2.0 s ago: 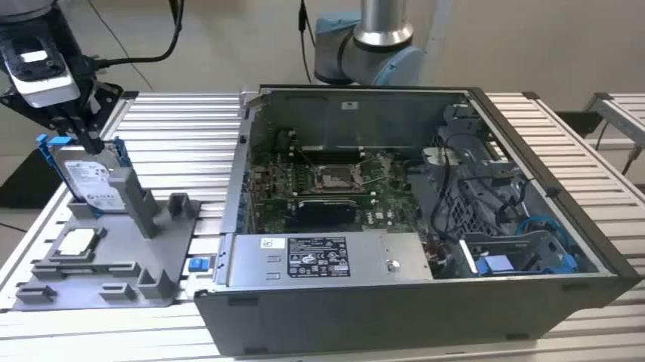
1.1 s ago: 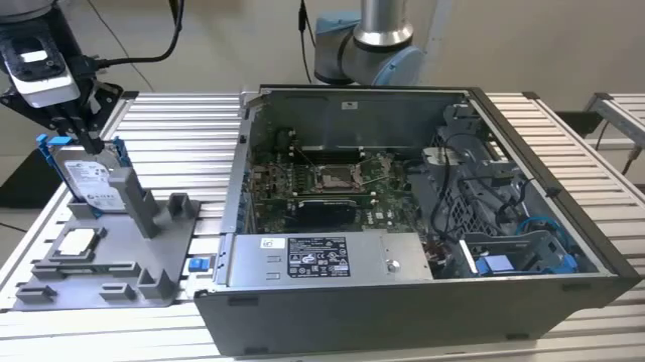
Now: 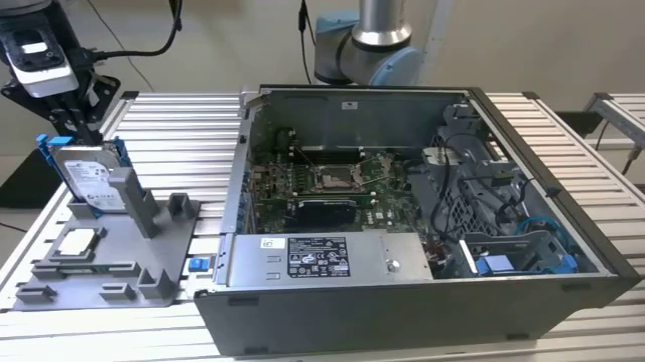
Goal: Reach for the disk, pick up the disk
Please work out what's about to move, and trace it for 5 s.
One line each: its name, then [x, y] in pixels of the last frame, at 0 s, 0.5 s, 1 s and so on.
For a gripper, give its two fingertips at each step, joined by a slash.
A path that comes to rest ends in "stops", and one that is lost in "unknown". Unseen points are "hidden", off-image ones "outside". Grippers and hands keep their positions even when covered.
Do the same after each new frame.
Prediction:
gripper: [95, 143]/[95, 143] [83, 139]/[83, 139] [70, 136]/[70, 136] [59, 135]/[59, 135] stops

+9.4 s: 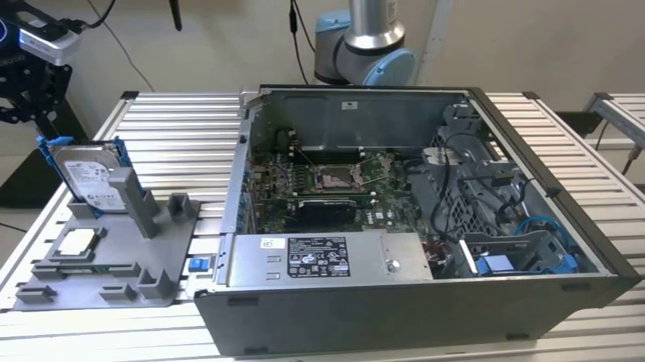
gripper: [51, 139]/[51, 139] [53, 139]/[53, 139] [54, 139]/[54, 139] [55, 139]/[55, 139] [56, 137]/[56, 137] [57, 136]/[57, 136] [57, 136]/[57, 136] [70, 116]/[34, 146] [74, 115]/[33, 151] [76, 120]/[38, 156] [78, 125]/[43, 161]

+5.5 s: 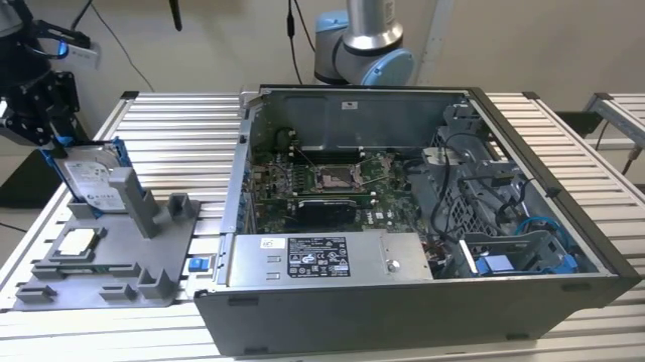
gripper: [82, 129]/[48, 165] [84, 133]/[51, 170] [87, 138]/[55, 174] [90, 142]/[58, 179] [92, 146]/[61, 183] [93, 148]/[63, 185] [94, 149]/[63, 186] [86, 169]/[80, 175] stops

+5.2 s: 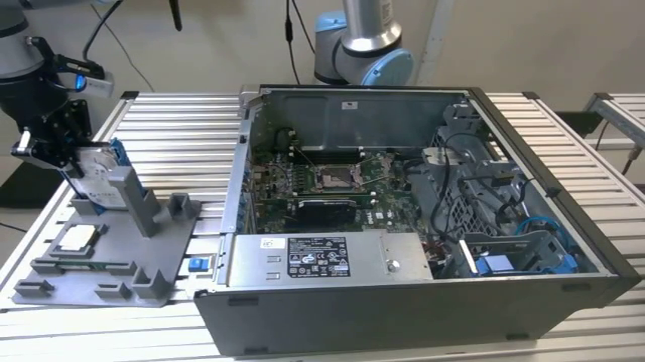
hard disk in blue caddy: [97, 175] [95, 171] [92, 165] [88, 154] [83, 143] [77, 131] [71, 117] [64, 104] [56, 88] [48, 74] [40, 59]
gripper: [84, 173]/[84, 173] [80, 168]/[80, 168] [75, 159]/[75, 159] [68, 148]/[68, 148] [61, 137]/[61, 137] [54, 126]/[54, 126] [46, 113]/[46, 113] [37, 99]/[37, 99] [27, 83]/[27, 83] [16, 67]/[16, 67] [4, 49]/[4, 49]

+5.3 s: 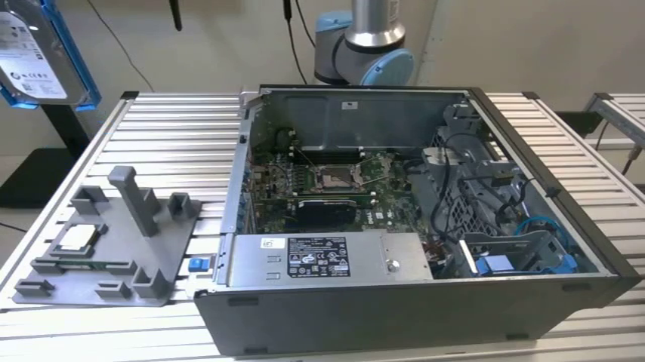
hard disk in blue caddy: [35, 50] [35, 48] [34, 47] [34, 47] [38, 47] [51, 47] [63, 47] [76, 47] [89, 47] [102, 47] [110, 47]
gripper: outside outside outside outside [2, 34]/[2, 34] [16, 34]/[16, 34] [31, 34]/[31, 34] [45, 34]/[45, 34] [59, 35]/[59, 35] [74, 35]/[74, 35] [92, 35]/[92, 35]

